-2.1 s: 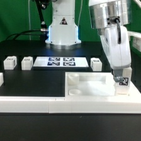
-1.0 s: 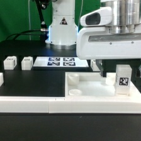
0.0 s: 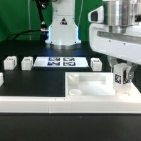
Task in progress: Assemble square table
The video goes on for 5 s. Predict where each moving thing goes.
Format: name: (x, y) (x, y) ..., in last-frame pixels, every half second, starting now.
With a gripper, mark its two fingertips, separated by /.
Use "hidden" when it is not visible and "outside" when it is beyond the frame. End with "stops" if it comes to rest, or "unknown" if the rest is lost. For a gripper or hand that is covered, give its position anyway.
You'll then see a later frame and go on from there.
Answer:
white table leg: (123, 80) (123, 81) (124, 82) stops
gripper: (118, 74)/(127, 78) (124, 76)/(125, 80) (119, 73)/(137, 82) (112, 76)/(139, 81) (110, 79)/(133, 80) (115, 79)/(126, 81) (117, 77)/(121, 81) (119, 76)/(118, 81) (115, 72)/(135, 79) (110, 76)/(139, 78) (117, 79)/(129, 80)

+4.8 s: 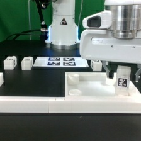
white square tabletop: (97, 85) (97, 85) (97, 85) (97, 83) (96, 82) (96, 85) stops
gripper: (114, 78)/(133, 80) (118, 78)/(129, 81) (120, 78)/(126, 82) (123, 77)/(124, 82) (126, 77)/(124, 81) (126, 75)/(123, 84) (126, 75)/(122, 85) (126, 75)/(122, 85) (128, 56)/(128, 63) (125, 56)/(132, 62) (122, 53)/outside

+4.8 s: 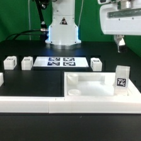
white table leg: (96, 64) (96, 64) (96, 64) (96, 64) (96, 64) (96, 64) (96, 64) (96, 64) (96, 64) (95, 63) (91, 58)
gripper: (125, 52)/outside (115, 56)/(140, 57) (102, 62)/(125, 63) (98, 63)/(119, 61) (99, 63)/(118, 62) (89, 58)/(107, 59) (86, 59)/(105, 60) (89, 62)/(107, 63) (90, 62)/(105, 63) (93, 62)/(101, 63) (88, 54)/(97, 55)

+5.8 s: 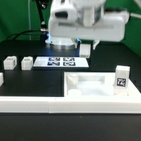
white table leg: (85, 50) (85, 45) (82, 56) (81, 58) (81, 63) (82, 68) (79, 71) (76, 75) (74, 78) (75, 79) (75, 79)
gripper: (80, 47)/(90, 48) (79, 39)/(90, 40) (77, 50)/(89, 50) (75, 51)/(87, 51) (76, 65)/(88, 65) (76, 58)/(88, 59) (75, 64)/(88, 64) (71, 66)/(83, 67) (70, 72)/(82, 73) (71, 73)/(83, 74) (63, 72)/(90, 74)

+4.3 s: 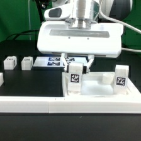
gripper: (71, 73)/(83, 74) (64, 72)/(89, 74) (63, 72)/(90, 74) (64, 71)/(92, 72) (59, 75)/(86, 76) (65, 75)/(79, 76) (68, 75)/(77, 78) (71, 74)/(72, 79) (70, 73)/(74, 80) (67, 73)/(85, 79) (66, 76)/(93, 78)

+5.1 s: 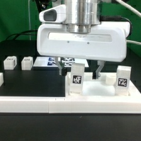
gripper: (66, 76)/(93, 78) (73, 76)/(84, 78) (73, 76)/(79, 80) (77, 76)/(77, 80) (71, 74)/(84, 80) (64, 75)/(89, 78) (66, 78)/(89, 79) (72, 77)/(81, 80) (77, 78)/(77, 82) (70, 77)/(79, 82) (63, 77)/(84, 81)

